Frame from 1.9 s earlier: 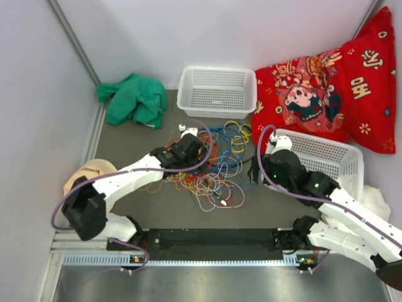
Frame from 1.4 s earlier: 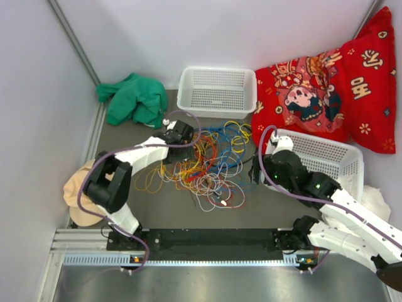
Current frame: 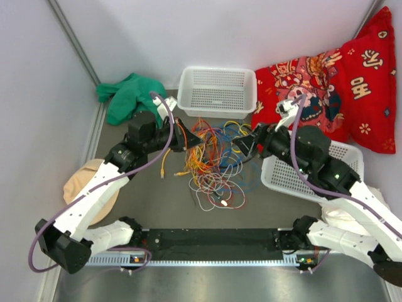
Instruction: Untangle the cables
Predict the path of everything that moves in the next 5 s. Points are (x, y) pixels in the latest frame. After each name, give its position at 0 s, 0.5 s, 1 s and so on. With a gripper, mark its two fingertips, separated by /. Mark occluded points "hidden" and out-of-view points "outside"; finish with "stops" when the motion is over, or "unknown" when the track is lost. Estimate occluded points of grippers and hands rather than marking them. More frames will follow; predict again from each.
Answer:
thin red wire: (203, 139) (206, 138) (220, 124) (241, 114) (245, 110) (238, 104) (238, 105) (239, 108) (237, 108) (235, 105) (232, 102)
robot's left gripper: (203, 140)/(203, 140) (204, 141)/(204, 141) (185, 146)/(202, 143) (164, 161)/(185, 155) (179, 152)/(195, 150) (214, 140)/(230, 150) (207, 137)/(225, 148) (204, 138)/(225, 146) (210, 129)/(210, 129) (209, 85)/(209, 85) (221, 104)/(221, 104)
robot's right gripper: (233, 139)/(249, 135) (215, 142)/(224, 139) (230, 115)/(230, 115) (263, 89)/(263, 89) (277, 76)/(277, 76) (253, 96)/(253, 96) (257, 98)/(257, 98) (257, 101)/(257, 101) (263, 115)/(263, 115) (243, 142)/(258, 137) (224, 137)/(235, 129)

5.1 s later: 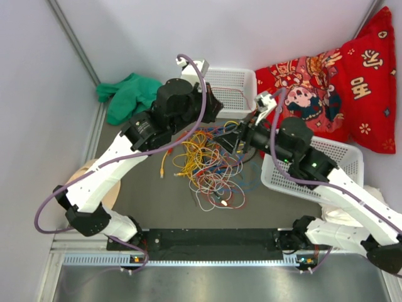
thin red wire: (231, 101) (226, 112) (220, 116) (218, 115) (222, 126) (243, 142) (282, 142) (286, 152) (289, 166) (288, 169) (286, 168)
robot's left gripper: (222, 105)/(222, 105) (223, 114)/(223, 114) (217, 125)/(217, 125) (221, 122)/(221, 122) (223, 122)/(223, 122) (188, 131)/(211, 133) (169, 145)/(191, 144) (172, 152)/(194, 152) (174, 159)/(196, 158) (173, 163)/(194, 162) (173, 162)/(194, 161)
robot's right gripper: (214, 138)/(225, 131) (210, 133)/(211, 132) (223, 131)/(224, 131) (215, 141)/(223, 136) (207, 139)/(207, 139) (237, 112)/(237, 112) (284, 79)/(284, 79) (322, 79)/(322, 79) (312, 111)/(312, 111) (307, 138)/(316, 144) (268, 132)/(289, 138)

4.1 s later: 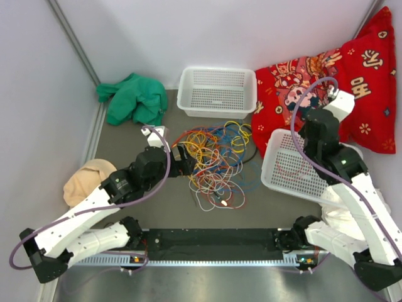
thin orange wire: (202, 148) (202, 148) (202, 148) (202, 148) (202, 148) (208, 144) (211, 142) (209, 139) (205, 129) (200, 118) (197, 115)
robot's left gripper: (174, 161)/(196, 160) (173, 163)/(194, 162) (172, 162)/(194, 161) (164, 168)/(186, 163) (163, 169)/(185, 164) (169, 162)/(191, 159) (189, 163)/(210, 163) (200, 161)/(200, 161) (190, 108)/(190, 108) (190, 89)/(190, 89) (190, 91)/(190, 91)
robot's right gripper: (313, 120)/(313, 120) (299, 136)/(318, 148) (242, 143)/(262, 143) (204, 167)/(222, 161) (203, 159)/(205, 159) (223, 148)/(223, 148) (237, 165)/(237, 165) (238, 163)/(238, 163) (233, 158)/(249, 156) (219, 139)/(234, 134) (197, 132)/(211, 126)

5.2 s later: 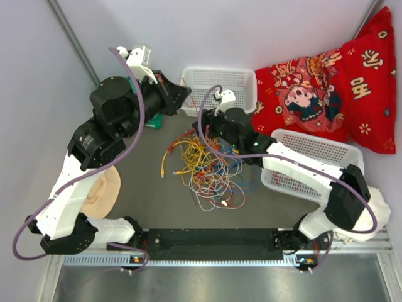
thin orange wire: (196, 115) (192, 100) (270, 106) (293, 109) (273, 119) (293, 133) (295, 152) (298, 171) hidden hidden hidden
robot's left gripper: (190, 89)/(190, 89) (182, 94)/(182, 94) (169, 130)/(180, 129) (164, 139)/(187, 137) (164, 149)/(186, 146) (164, 153)/(186, 151) (164, 156)/(185, 154) (166, 160)/(187, 159) (169, 161)/(191, 160) (178, 159)/(199, 155) (188, 153)/(189, 153)
robot's right gripper: (193, 124)/(207, 120) (206, 119)/(206, 119) (274, 49)/(274, 49) (288, 61)/(288, 61) (304, 76)/(304, 76) (324, 89)/(324, 89) (329, 109)/(329, 109) (312, 142)/(317, 145) (285, 133)/(304, 143) (234, 168)/(252, 167) (238, 167)/(256, 166)

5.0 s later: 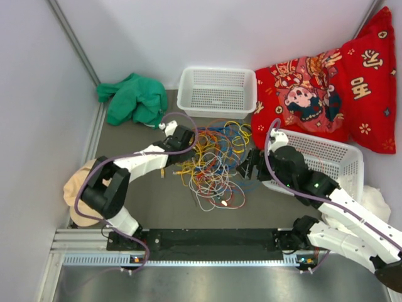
thin yellow wire: (200, 151) (192, 138) (191, 133) (194, 135) (199, 123) (227, 91) (233, 90) (233, 101) (230, 86) (228, 88) (231, 98)
robot's left gripper: (188, 155)/(191, 153) (188, 106)/(188, 106) (195, 108)/(195, 108) (195, 113)/(195, 113) (171, 120)/(190, 115) (156, 123)/(174, 119) (176, 113)/(189, 120) (176, 118)/(190, 121) (165, 154)/(180, 151) (162, 162)/(178, 157) (161, 165)/(177, 158)
robot's right gripper: (237, 167)/(256, 166) (236, 167)/(254, 165) (218, 142)/(233, 133) (195, 128)/(205, 122) (203, 105)/(203, 105) (249, 60)/(249, 60) (244, 78)/(244, 78) (241, 89)/(241, 89) (229, 69)/(229, 69) (215, 60)/(230, 63) (212, 99)/(229, 99)

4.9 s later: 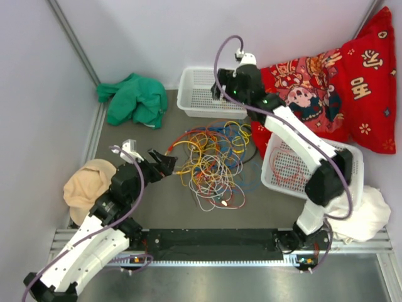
kinked yellow cable: (198, 159) (198, 159) (198, 158) (194, 151) (211, 152) (214, 147) (207, 139) (202, 137) (201, 146) (207, 165) (200, 151)
robot's left gripper: (160, 163)/(176, 157) (164, 172)/(180, 163) (158, 177)/(175, 168) (155, 173)/(172, 164) (160, 140)/(176, 139) (191, 149)/(200, 158) (190, 148)/(204, 162) (196, 148)/(207, 161) (202, 148)/(202, 148) (191, 142)/(191, 142) (186, 107)/(186, 107)
robot's right gripper: (212, 89)/(230, 90) (191, 163)/(206, 156) (202, 169)/(204, 168) (199, 156)/(199, 156) (217, 147)/(217, 147) (217, 145)/(217, 145) (203, 134)/(203, 134) (197, 134)/(197, 134) (204, 138)/(215, 139) (227, 155)/(246, 156) (231, 153)/(248, 152)

